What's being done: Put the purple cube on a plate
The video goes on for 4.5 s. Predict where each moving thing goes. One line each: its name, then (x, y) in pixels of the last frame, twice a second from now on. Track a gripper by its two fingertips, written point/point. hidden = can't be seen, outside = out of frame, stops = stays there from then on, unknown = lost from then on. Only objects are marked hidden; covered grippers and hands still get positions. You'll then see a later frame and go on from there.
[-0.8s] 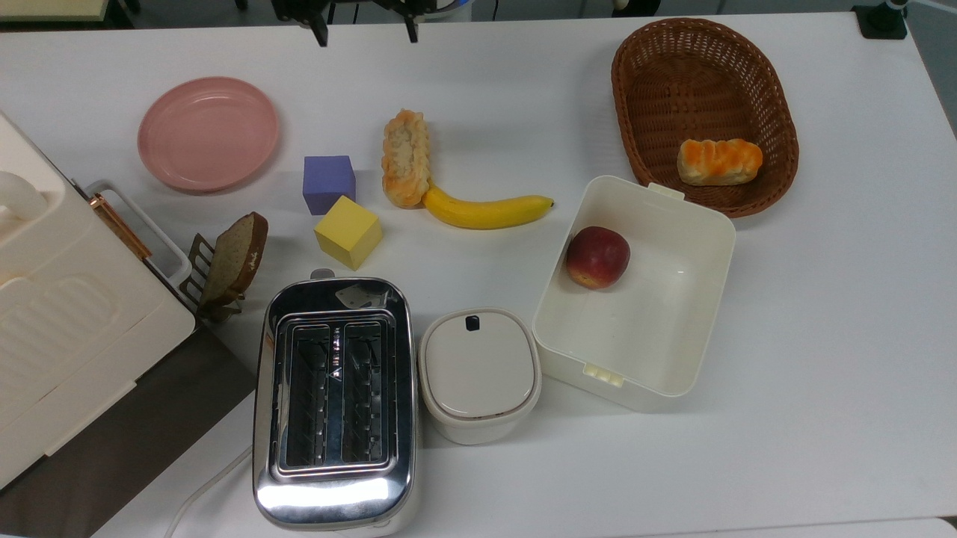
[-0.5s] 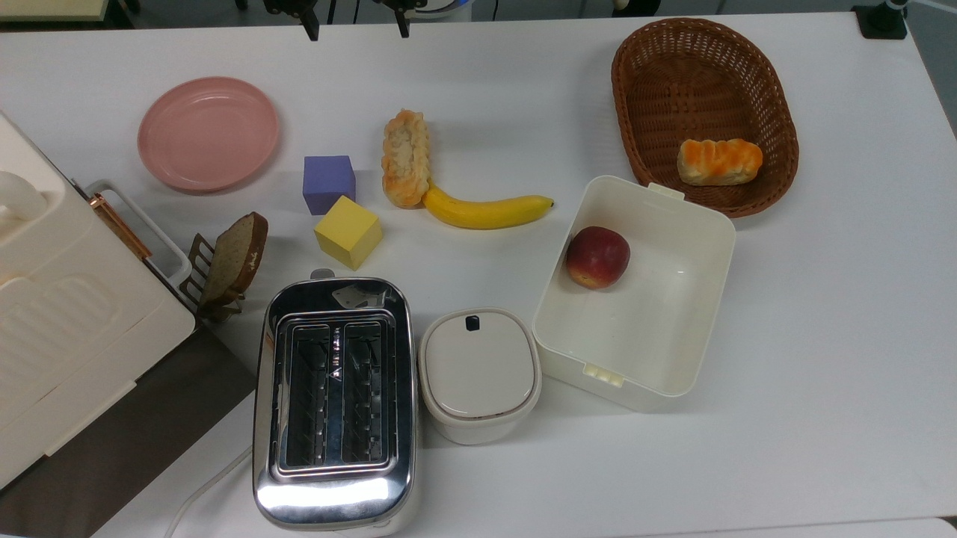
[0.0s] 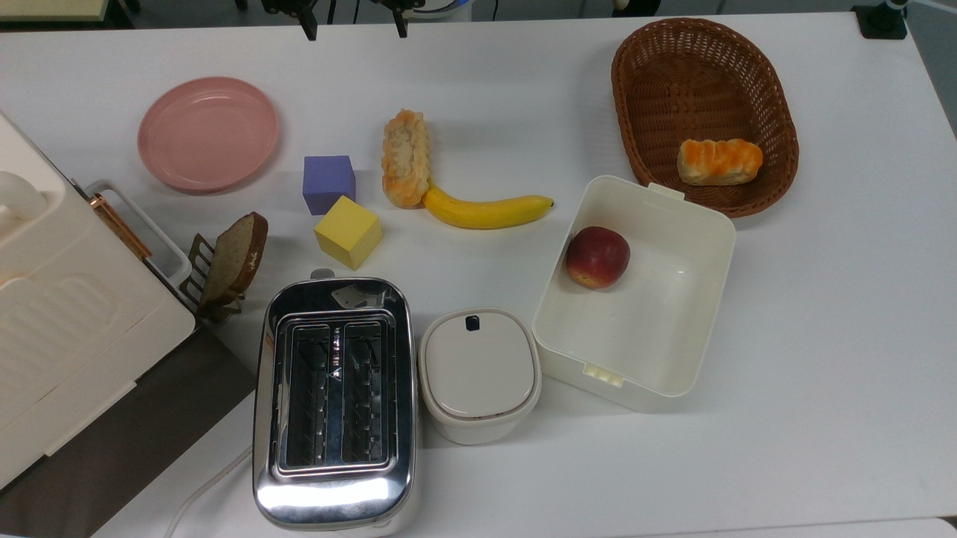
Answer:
purple cube: (329, 184) (329, 184) (329, 184) (329, 184) (329, 184) (322, 184) (274, 128) (223, 118) stops
gripper: (316, 32)/(399, 30) (310, 31)/(393, 30) (281, 48)/(362, 54) (269, 159)/(341, 160) (285, 162)/(348, 158) (297, 177)/(344, 174) (255, 116)/(296, 113) (192, 105)/(231, 103) (176, 106)/(237, 103) (237, 79)/(307, 83)

